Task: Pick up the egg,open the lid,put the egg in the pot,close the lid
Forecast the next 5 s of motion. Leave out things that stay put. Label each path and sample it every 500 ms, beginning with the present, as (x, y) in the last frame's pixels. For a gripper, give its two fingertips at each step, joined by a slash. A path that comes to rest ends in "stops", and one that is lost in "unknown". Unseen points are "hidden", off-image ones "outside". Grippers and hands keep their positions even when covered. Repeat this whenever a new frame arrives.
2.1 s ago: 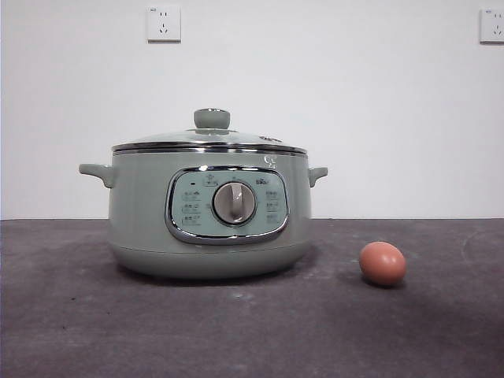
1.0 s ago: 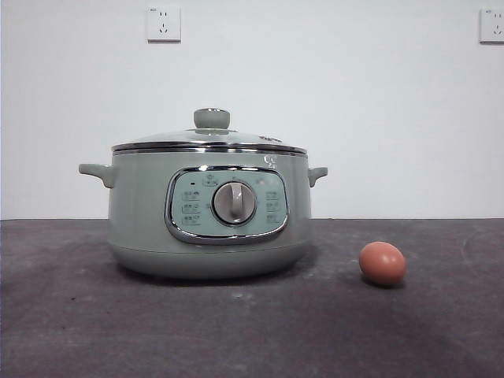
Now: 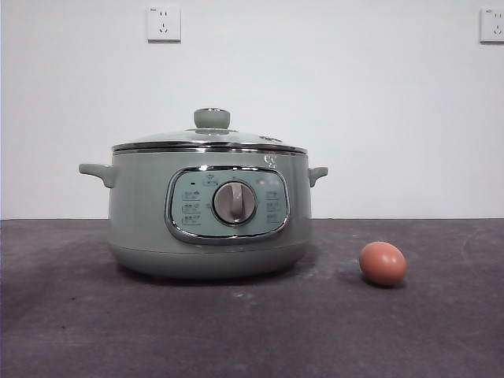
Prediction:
brown egg: (383, 264) (383, 264) (383, 264) (383, 264) (384, 264) (387, 248) (413, 130) (455, 16) (471, 0) (471, 0) (464, 0)
glass pot lid with knob: (209, 135) (209, 135) (209, 135) (209, 135) (209, 135) (209, 135) (209, 135) (209, 135) (209, 135) (209, 135) (202, 117)
left gripper: outside outside outside outside outside outside outside (130, 64)/(178, 43) (185, 113)/(230, 99) (195, 124)/(231, 118) (187, 105)/(223, 99)
right gripper: outside outside (417, 62)/(485, 114) (357, 205)/(429, 218) (353, 257)/(418, 259) (365, 248)/(407, 245) (390, 128)/(436, 129) (416, 24)/(468, 32) outside outside outside

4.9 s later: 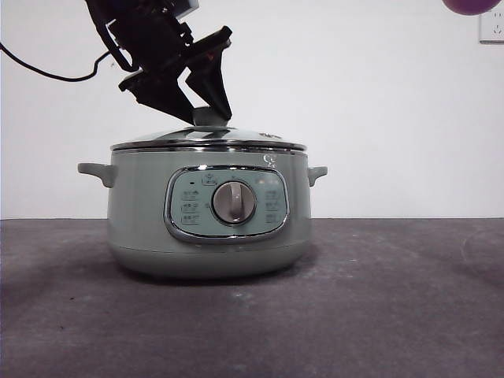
brown egg: (471, 0) (436, 1) (280, 49) hidden hidden hidden hidden hidden hidden hidden hidden
glass pot lid with knob: (209, 133) (176, 54) hidden hidden hidden hidden (101, 2) (159, 60) (201, 126) (211, 135) (211, 135)
left gripper: (195, 124)/(229, 119) (157, 30)/(198, 25) outside outside outside outside outside (139, 34)/(188, 32) (187, 108)/(223, 104) (198, 125)/(232, 120) (198, 126)/(233, 121)
right gripper: outside outside (261, 43)/(296, 58) (216, 153)/(252, 161) (205, 199)/(240, 203) (201, 193)/(255, 199) (256, 0)/(312, 5) outside outside outside outside

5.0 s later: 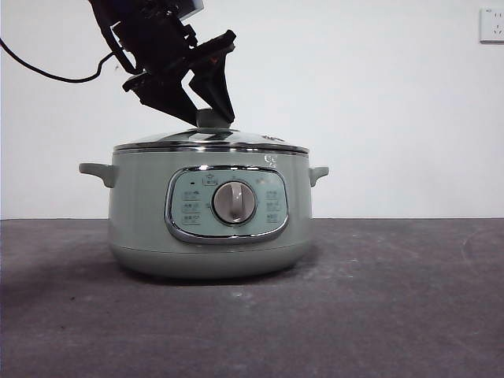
left gripper: (198, 126)/(232, 121) (190, 125)/(239, 113) (145, 17)/(197, 0) outside outside outside outside outside outside outside outside

